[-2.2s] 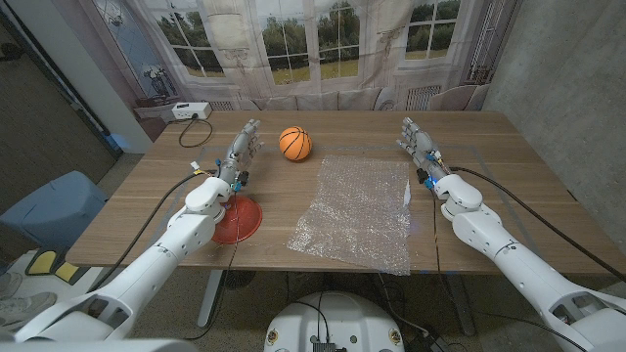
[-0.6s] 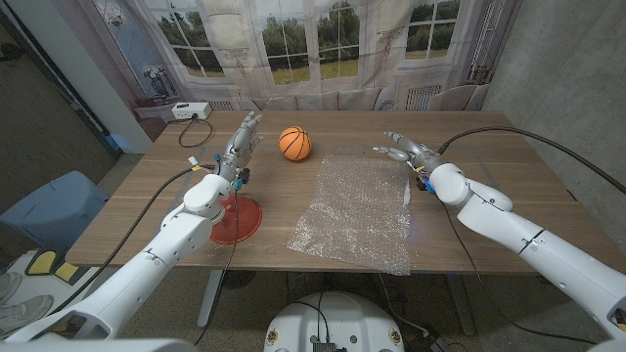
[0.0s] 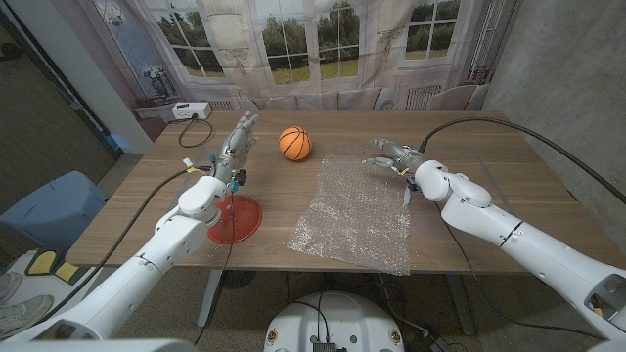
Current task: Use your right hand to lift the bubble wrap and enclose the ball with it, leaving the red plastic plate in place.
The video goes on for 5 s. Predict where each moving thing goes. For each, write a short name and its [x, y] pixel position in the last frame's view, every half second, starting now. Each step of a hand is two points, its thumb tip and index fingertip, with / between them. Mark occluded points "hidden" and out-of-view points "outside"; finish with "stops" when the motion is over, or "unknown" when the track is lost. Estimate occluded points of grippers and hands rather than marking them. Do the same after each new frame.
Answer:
clear bubble wrap sheet: [357, 214] [357, 214] [357, 213] [359, 220] [361, 220] [361, 205] [358, 188] [351, 178] [338, 178] [320, 182] [306, 185]
left robot hand: [259, 138]/[257, 115] [257, 138]/[256, 114] [258, 136]/[257, 112] [262, 134]/[262, 111] [264, 133]/[265, 110] [266, 133]/[267, 109] [267, 132]/[268, 107] [265, 130]/[266, 106] [256, 129]/[258, 105] [241, 136]/[244, 110] [234, 140]/[235, 113]
right robot hand: [362, 162]/[372, 142] [359, 169]/[365, 150] [361, 176]/[366, 156] [368, 172]/[370, 160] [371, 164]/[371, 158] [375, 148]/[373, 145] [378, 132]/[374, 128] [372, 123]/[366, 119] [352, 120]/[345, 118] [325, 121]/[317, 119] [302, 121]/[296, 120]

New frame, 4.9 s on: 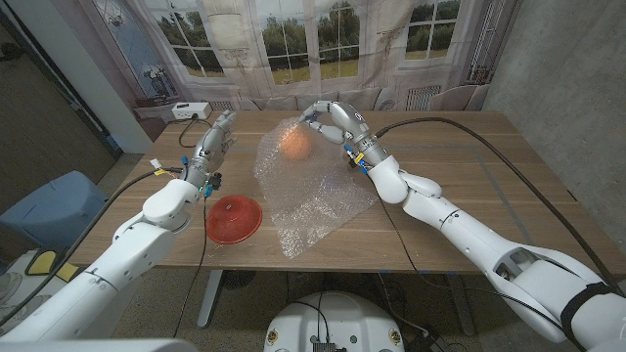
clear bubble wrap sheet: [308, 185] [297, 185] [291, 178] [298, 175] [304, 172] [305, 170] [305, 170] [305, 170] [305, 171] [306, 173] [307, 177]
right robot hand: [306, 121]/[299, 120] [288, 121]/[281, 119] [282, 114]/[275, 113] [291, 111]/[285, 109] [300, 108]/[295, 104] [298, 107]/[291, 93] [309, 117]/[309, 103] [298, 127]/[298, 105] [272, 125]/[268, 98] [263, 131]/[256, 104] [272, 140]/[264, 112]

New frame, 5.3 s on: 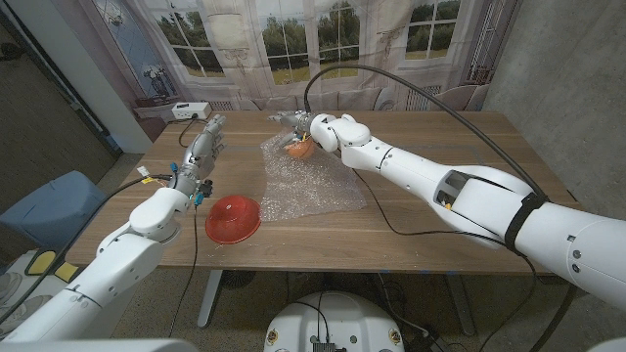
small orange basketball: [299, 143] [306, 143] [310, 143] [312, 144] [315, 145] [316, 142] [310, 124] [308, 114] [300, 100] [292, 85] [289, 83]
clear bubble wrap sheet: [308, 179] [314, 176] [318, 175] [323, 176] [327, 177] [332, 176] [322, 163] [318, 156] [314, 136] [309, 117] [306, 113]
left robot hand: [223, 146]/[225, 116] [226, 141]/[228, 113] [230, 138]/[231, 110] [234, 136]/[235, 108] [239, 133]/[240, 107] [246, 133]/[246, 107] [262, 135]/[259, 111] [281, 132]/[291, 115] [287, 128]/[302, 124] [290, 125]/[312, 131] [284, 127]/[309, 132]
right robot hand: [278, 145]/[269, 117] [292, 150]/[285, 126] [302, 154]/[293, 129] [307, 157]/[296, 128] [313, 159]/[299, 128] [314, 157]/[299, 123] [307, 139]/[294, 104] [304, 131]/[292, 95] [297, 117]/[283, 81] [289, 104]/[274, 66] [285, 103]/[270, 62]

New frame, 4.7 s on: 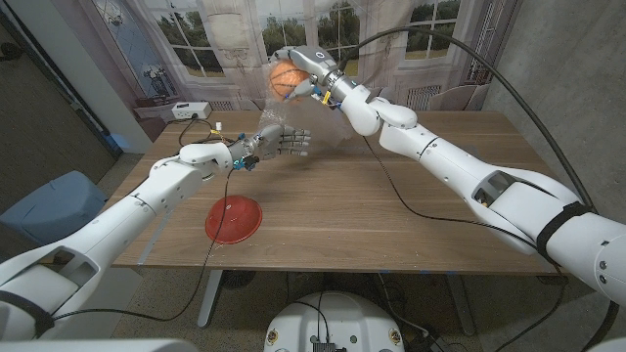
small orange basketball: [289, 80] [293, 92] [302, 109] [314, 111] [325, 118] [331, 143] [337, 168] [334, 173] [328, 172] stops
clear bubble wrap sheet: [305, 110] [309, 117] [318, 126] [327, 132] [339, 142] [341, 157] [343, 172] [341, 175] stops
left robot hand: [287, 126]/[311, 132] [285, 128]/[307, 132] [289, 129]/[304, 133] [290, 134]/[296, 135] [281, 145]/[282, 139] [282, 148]/[279, 138] [283, 150]/[276, 137] [282, 146]/[273, 132] [280, 141]/[270, 125] [277, 137]/[267, 120] [276, 138]/[266, 121]
right robot hand: [285, 100]/[269, 60] [289, 111]/[273, 69] [299, 127]/[283, 86] [311, 129]/[297, 88] [321, 136]/[307, 95] [329, 159]/[312, 123] [337, 183]/[316, 150] [332, 187]/[314, 155] [324, 185]/[312, 153] [315, 181]/[309, 152] [307, 167]/[310, 147]

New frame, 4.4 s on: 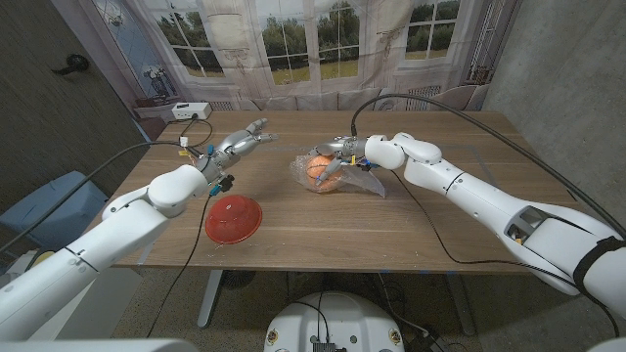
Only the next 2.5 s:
left robot hand: [278, 137]/[267, 120] [276, 138]/[266, 121] [274, 139]/[265, 121] [270, 134]/[260, 117] [266, 127]/[254, 112] [254, 121]/[244, 110]
right robot hand: [317, 184]/[309, 153] [309, 170]/[310, 148] [301, 156]/[310, 144] [302, 134]/[312, 124] [306, 109]/[314, 100] [322, 88]/[333, 78]

